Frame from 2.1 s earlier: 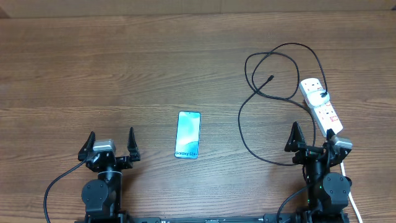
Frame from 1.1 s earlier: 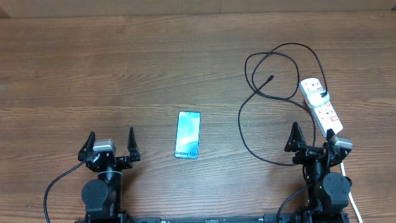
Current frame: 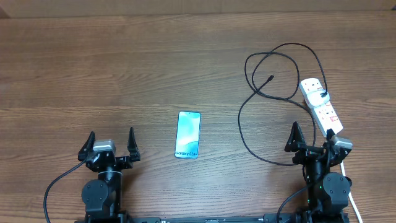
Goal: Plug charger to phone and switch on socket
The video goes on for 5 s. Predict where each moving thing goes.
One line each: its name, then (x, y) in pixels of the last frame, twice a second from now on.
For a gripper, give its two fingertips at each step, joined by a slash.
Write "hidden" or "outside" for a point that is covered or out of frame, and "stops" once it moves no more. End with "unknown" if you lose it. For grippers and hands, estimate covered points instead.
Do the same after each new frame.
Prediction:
robot's left gripper: (95, 133)/(129, 129) (96, 132)/(130, 130) (101, 134)/(135, 133) (91, 126)/(128, 125) (102, 92)/(139, 94) (147, 91)/(180, 96) (167, 102)/(197, 104) (166, 118)/(196, 117) (170, 126)/(199, 128) (171, 131)/(199, 133) (171, 131)/(199, 134)

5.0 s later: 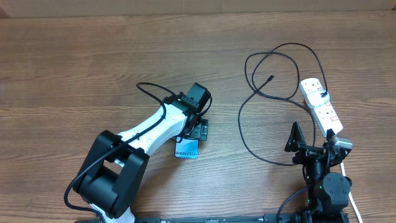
Galaxy phone with blue screen: (187, 135) (187, 135) (189, 136) (188, 138) (197, 136) (214, 135) (225, 121) (231, 113) (232, 111) stops
robot's left gripper: (171, 131)/(199, 134) (176, 134)/(202, 136) (179, 135)/(197, 137) (178, 137)/(196, 138) (188, 135)/(205, 137) (207, 137)/(222, 137) (220, 121)/(229, 118) (229, 115)/(233, 111) (230, 114)/(233, 109) (231, 113)/(235, 101) (231, 114)/(235, 100)

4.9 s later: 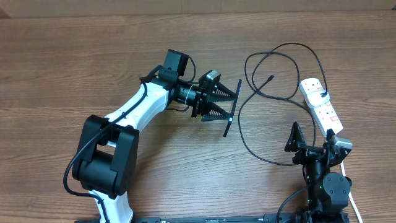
robot's right gripper: (296, 124)/(327, 130) (279, 128)/(304, 129) (262, 141)/(276, 134) (283, 138)/(310, 137) (282, 127)/(308, 132) (287, 78)/(318, 85) (248, 53)/(277, 49) (226, 104)/(263, 100) (222, 114)/(259, 122) (217, 113)/(250, 123) (217, 114)/(245, 122)

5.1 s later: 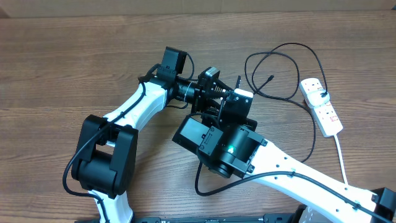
Galaxy phone with blue screen: (233, 105) (233, 105) (232, 104) (231, 105) (230, 107) hidden (205, 62) (201, 92) (197, 99) (189, 95) (183, 97)
robot's left gripper: (230, 111)/(234, 97) (230, 111)/(234, 97) (230, 111)/(234, 97) (229, 112)/(234, 94) (218, 97)/(222, 75) (169, 97)/(180, 74) (113, 117)/(138, 97) (96, 148)/(122, 126) (146, 118)/(156, 101) (173, 117)/(176, 102) (171, 112)/(172, 99)
robot's right gripper: (218, 114)/(244, 121) (222, 118)/(238, 122) (229, 117)/(231, 118) (229, 118)/(229, 118) (231, 116)/(231, 116) (257, 93)/(257, 93) (219, 65)/(219, 65) (217, 106)/(217, 106) (217, 103)/(217, 104) (200, 102)/(200, 102) (194, 103)/(194, 103)

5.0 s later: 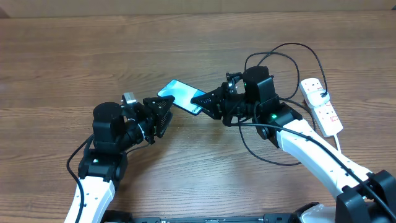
Galaxy phone with blue screen: (183, 97) (176, 103) (168, 108) (167, 109) (166, 113) (172, 115) (184, 115) (184, 116) (185, 115) (183, 110) (181, 98)
robot's left gripper: (171, 112)/(172, 99) (171, 110)/(170, 98) (172, 106)/(171, 104) (172, 106)/(172, 106) (161, 109)/(161, 109) (176, 112)/(176, 112) (187, 114)/(187, 114) (187, 114)/(187, 114) (187, 115)/(187, 115) (184, 108)/(184, 108) (185, 90)/(185, 89)
robot's right gripper: (194, 103)/(194, 103) (184, 109)/(184, 109) (180, 113)/(180, 113) (179, 111)/(181, 116) (181, 102)/(194, 112) (257, 82)/(272, 93) (271, 71)/(283, 80) (259, 81)/(269, 87) (266, 83)/(266, 84) (266, 77)/(266, 77) (249, 111)/(249, 111)

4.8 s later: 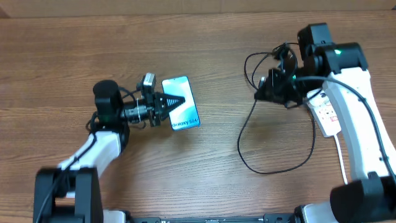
Galaxy phone with blue screen: (181, 103) (181, 90) (176, 81) (165, 78) (156, 76) (155, 76) (155, 76) (161, 75) (173, 74) stops
black charger cable: (278, 101) (275, 108) (273, 112) (271, 111) (270, 110) (270, 110) (270, 111) (267, 112) (263, 112) stops
robot's left gripper: (184, 102)/(184, 102) (184, 79)/(184, 79) (185, 82)/(185, 82) (185, 84)/(185, 84) (159, 76)/(159, 76) (159, 76)/(159, 76) (159, 76)/(159, 76) (159, 76)/(159, 76) (180, 74)/(180, 74) stops
robot's right gripper: (256, 98)/(256, 98) (227, 139)/(227, 139) (220, 131)/(223, 130) (219, 133)/(235, 129) (210, 128)/(225, 124) (205, 130)/(217, 125) (211, 131)/(211, 131) (211, 139)/(211, 139) (192, 138)/(192, 138) (188, 133)/(188, 133) (189, 131)/(189, 131)

